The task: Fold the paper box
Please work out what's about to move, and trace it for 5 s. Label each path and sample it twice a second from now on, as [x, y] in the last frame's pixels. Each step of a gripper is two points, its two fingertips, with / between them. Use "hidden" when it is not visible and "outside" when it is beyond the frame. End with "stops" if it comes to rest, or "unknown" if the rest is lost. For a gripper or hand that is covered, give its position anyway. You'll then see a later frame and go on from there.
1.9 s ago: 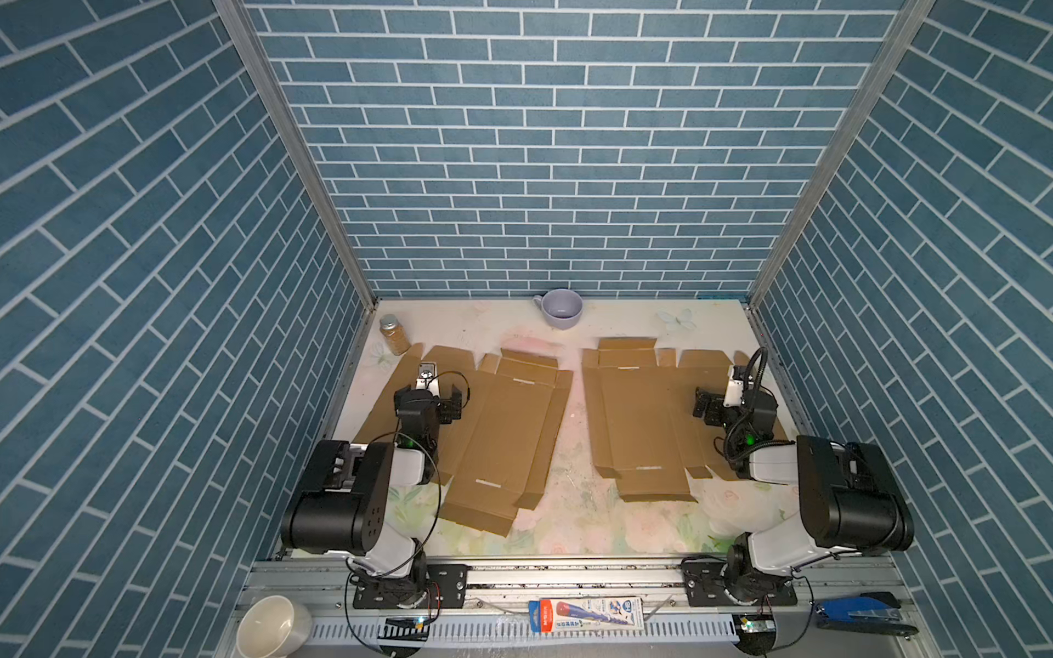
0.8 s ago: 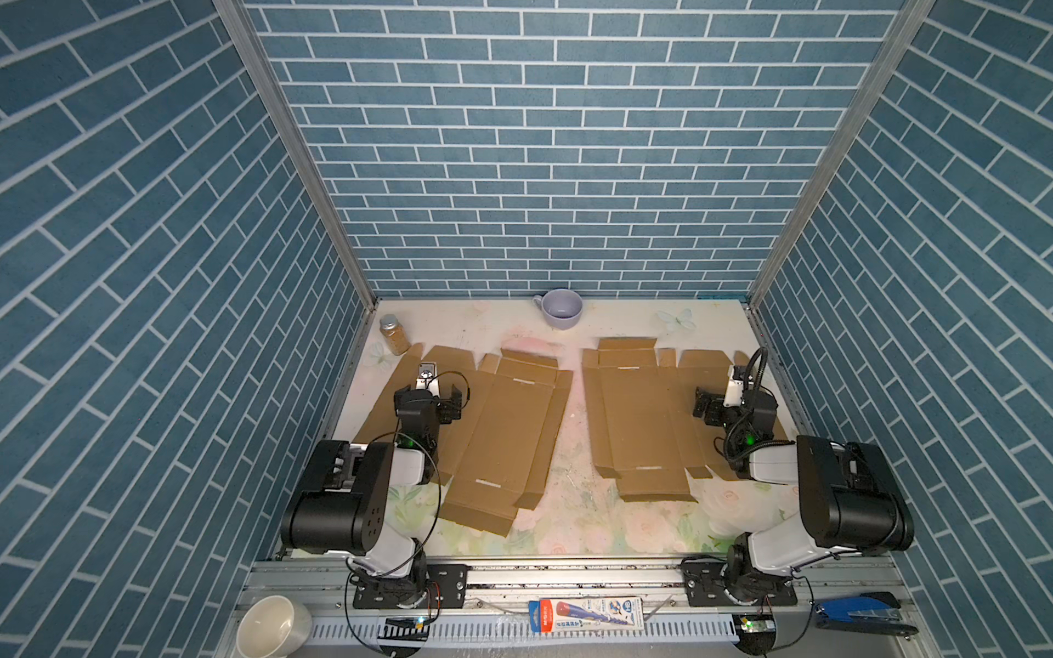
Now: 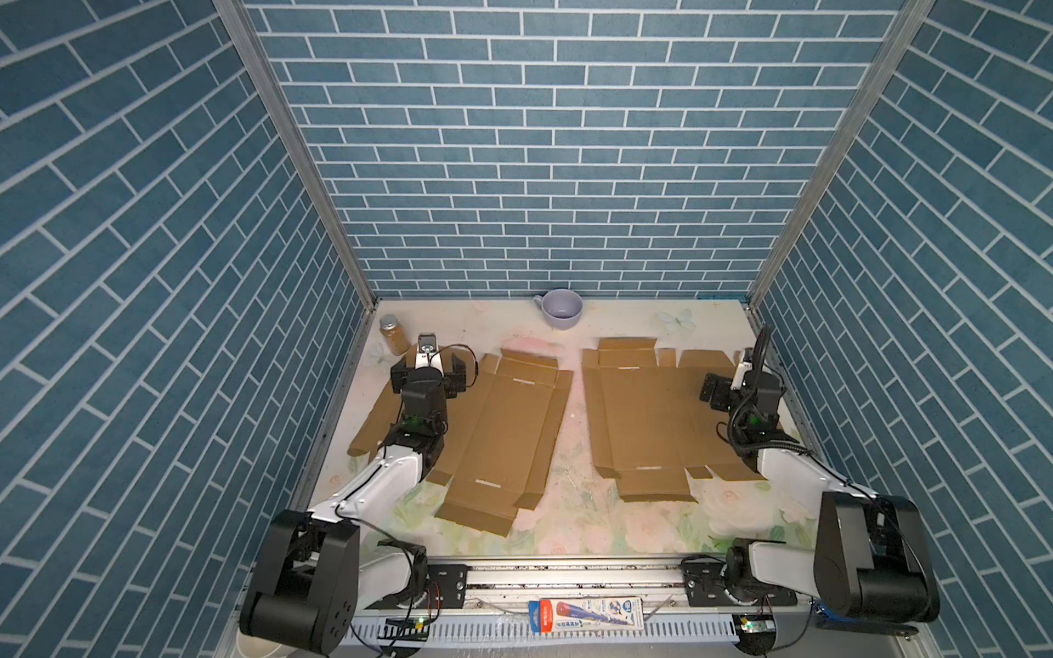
brown cardboard box blank: [474, 433] [474, 433] [474, 433] [474, 433] [474, 433] [474, 433] [503, 438] [531, 444] [533, 443] [543, 434] [541, 439]
robot's left gripper: [407, 358]/[451, 356] [406, 356]/[439, 343] [503, 392]/[536, 392] [509, 400]/[541, 401] [479, 401]/[502, 395] [486, 413]/[505, 407] [494, 390]/[513, 388] [515, 436]/[526, 433] [517, 436]/[525, 433] [475, 367]/[492, 362] [446, 352]/[461, 341]
robot's right gripper: [710, 374]/[752, 383] [697, 369]/[718, 384] [655, 401]/[674, 413] [604, 411]/[624, 419] [563, 414]/[577, 421] [548, 420]/[555, 425] [590, 392]/[591, 392] [599, 397]/[600, 397] [599, 406]/[608, 407] [601, 369]/[602, 368] [570, 351]/[570, 351]

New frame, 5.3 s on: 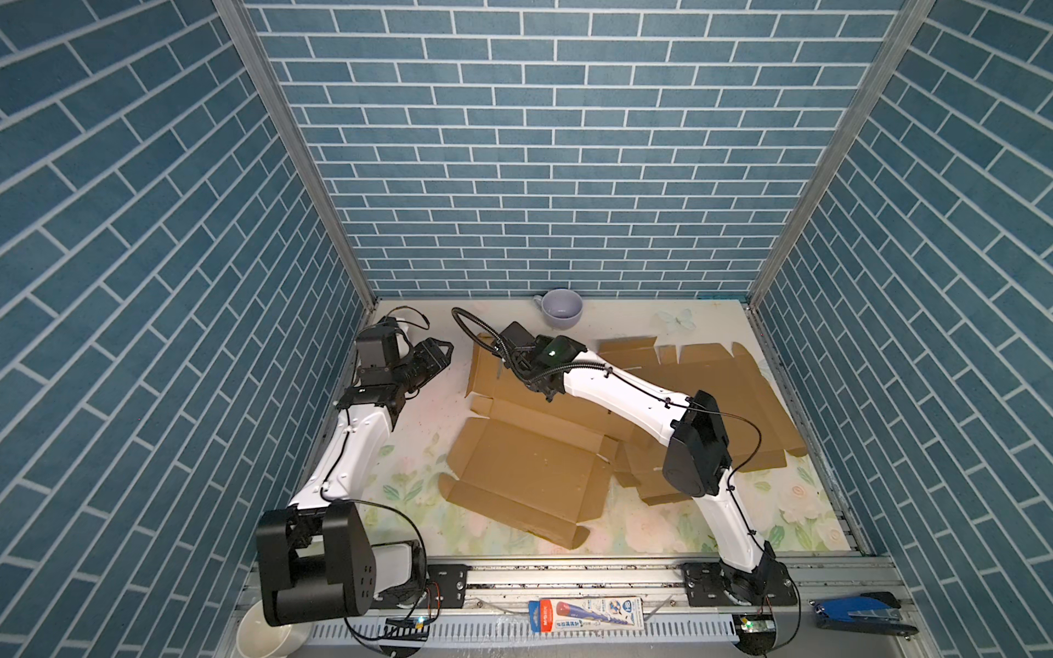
brown cardboard box blank: [540, 443] [538, 451] [531, 441] [536, 413] [539, 418] [541, 423] [544, 427] [546, 428] [548, 429] [554, 428] [561, 425]
robot's left gripper: [437, 358]/[451, 345] [430, 356]/[444, 343] [429, 358]/[443, 345] [430, 356]/[444, 343] [432, 352]/[446, 338] [463, 336]/[481, 325] [479, 357]/[495, 346] [465, 355]/[479, 344] [438, 365]/[452, 356] [461, 371]/[475, 367] [478, 372]/[491, 372]

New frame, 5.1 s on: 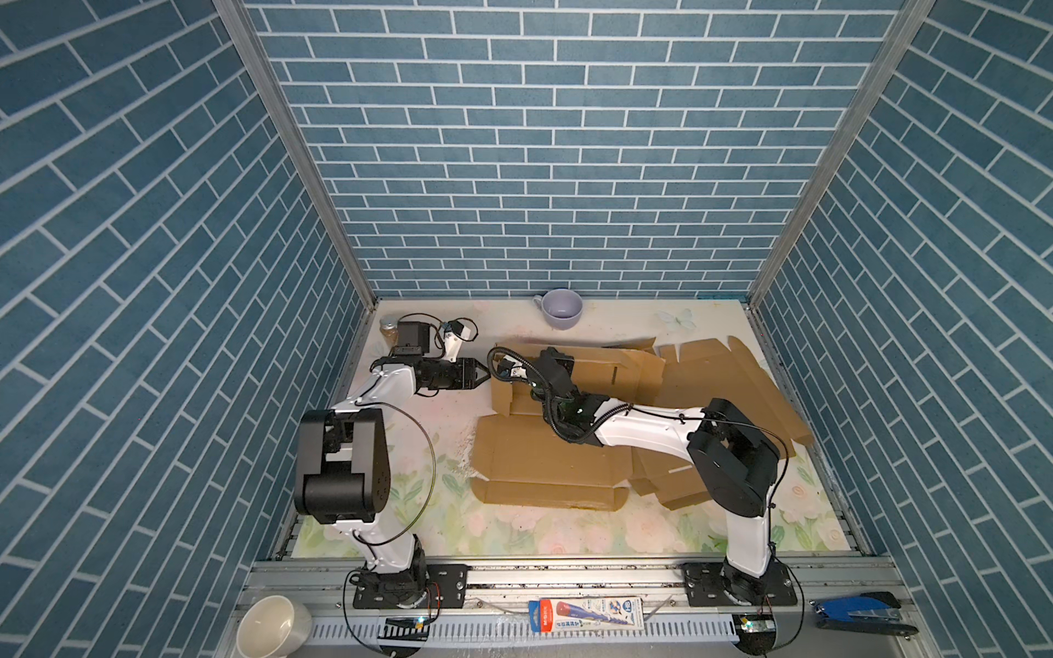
brown cardboard box blank: [563, 424] [564, 424] [564, 426] [564, 426] [561, 430] [561, 432] [561, 435] [555, 438] stops
robot's left gripper: [478, 375]/[492, 374] [482, 396]/[496, 395] [488, 391]/[502, 390] [494, 391]/[505, 391] [499, 382]/[503, 383] stops
robot's right gripper: [550, 349]/[550, 348] [550, 350]/[550, 349] [549, 355]/[549, 354] [550, 356]/[550, 356] [551, 357]/[551, 357] [555, 357]/[555, 356] [553, 361]/[553, 361] [544, 370]/[551, 359] [539, 357]/[554, 349] [519, 352]/[536, 348] [517, 363]/[534, 358]

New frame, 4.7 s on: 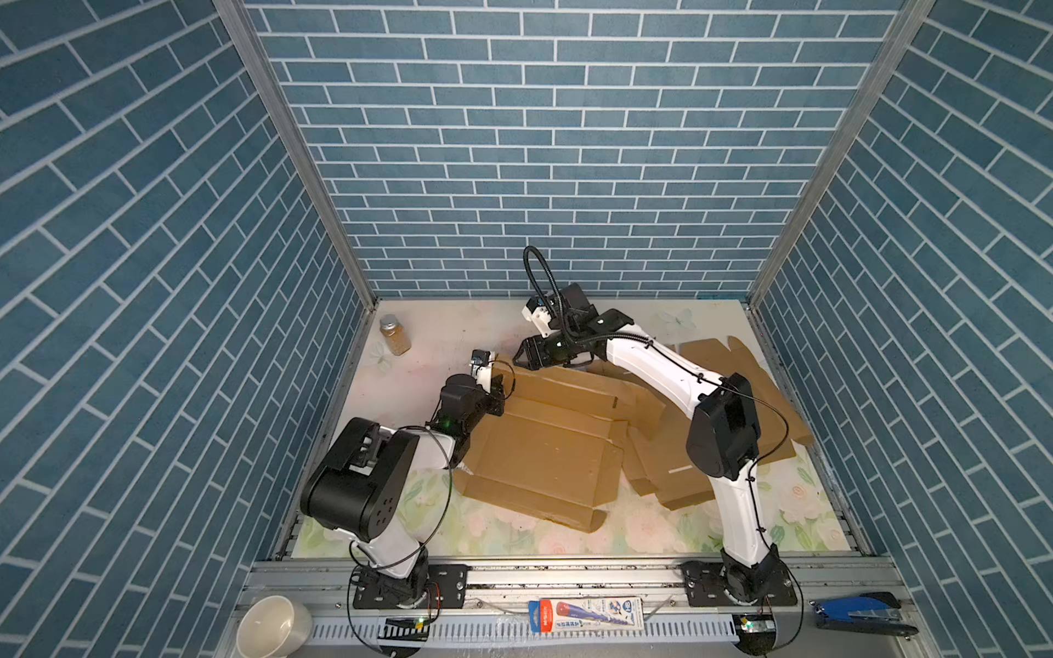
robot's left gripper: [499, 376]/[502, 377] [492, 380]/[502, 382] [498, 377]/[500, 377] [493, 377]/[495, 378] [493, 378]/[494, 378] [493, 379]/[495, 379] [477, 378]/[479, 378] stops
robot's right gripper: [516, 361]/[533, 357] [517, 363]/[534, 358] [515, 357]/[534, 352] [512, 360]/[530, 353] [514, 357]/[532, 351] [521, 352]/[539, 347] [595, 332]/[616, 332] [589, 356]/[611, 361] [569, 363]/[581, 368] [586, 361]/[609, 368] [590, 344]/[616, 350]

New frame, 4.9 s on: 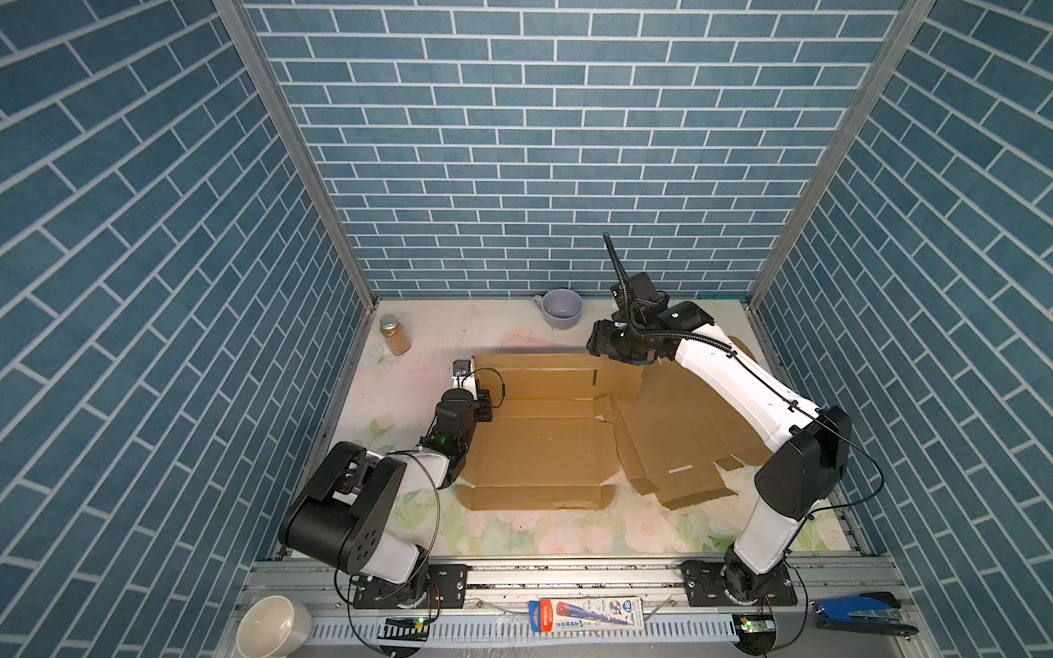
robot's right gripper: [590, 345]/[615, 351] [585, 349]/[610, 355] [573, 361]/[593, 369] [616, 341]/[636, 349] [647, 364]/[662, 365] [618, 384]/[630, 382] [595, 401]/[609, 396] [581, 387]/[597, 379] [595, 374]/[596, 373] [592, 376]/[610, 373] [597, 370]/[597, 370]

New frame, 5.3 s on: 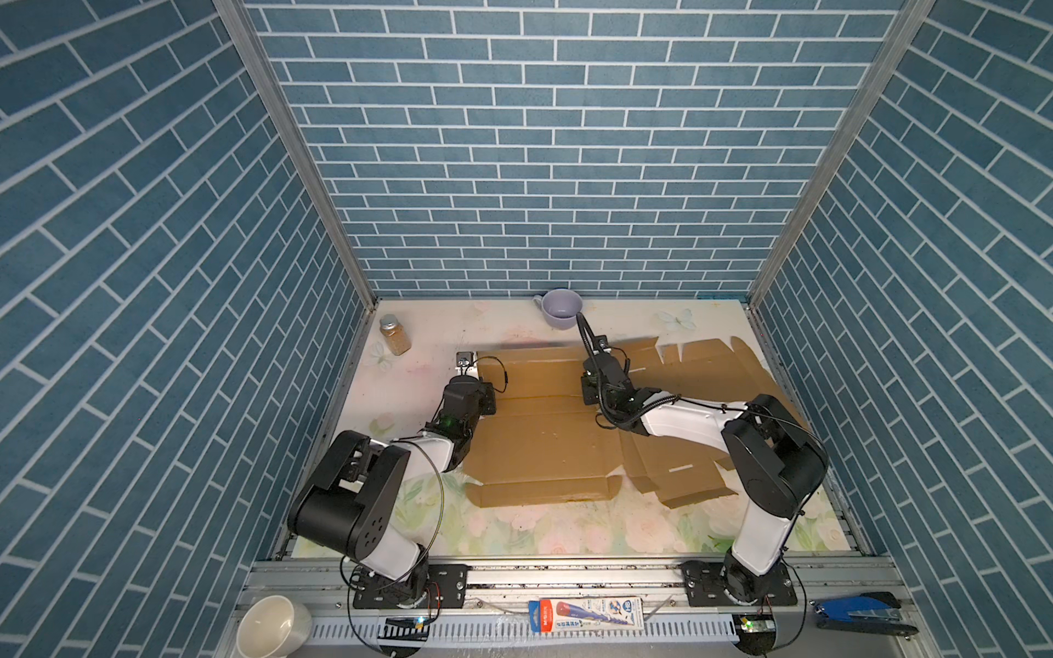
brown cardboard box blank: [540, 423] [540, 423] [540, 423] [540, 423] [533, 432] [524, 444] [523, 446] [523, 440] [516, 424] [507, 402] [502, 388]
robot's left gripper: [480, 380]/[482, 380] [481, 380]/[482, 380] [481, 379]/[483, 379] [482, 379]/[483, 379] [482, 372]/[484, 372] [477, 375]/[478, 375] [481, 384]/[482, 385] [482, 384]/[489, 385] [481, 355]/[497, 357] [433, 309]/[466, 311] [399, 337]/[429, 330]
robot's right gripper: [589, 374]/[605, 372] [581, 369]/[606, 368] [594, 343]/[612, 350] [591, 356]/[604, 361] [603, 356]/[625, 358] [580, 348]/[603, 339] [543, 376]/[561, 363] [543, 375]/[551, 370] [552, 384]/[557, 383] [566, 393]/[573, 396] [556, 397]/[571, 404]

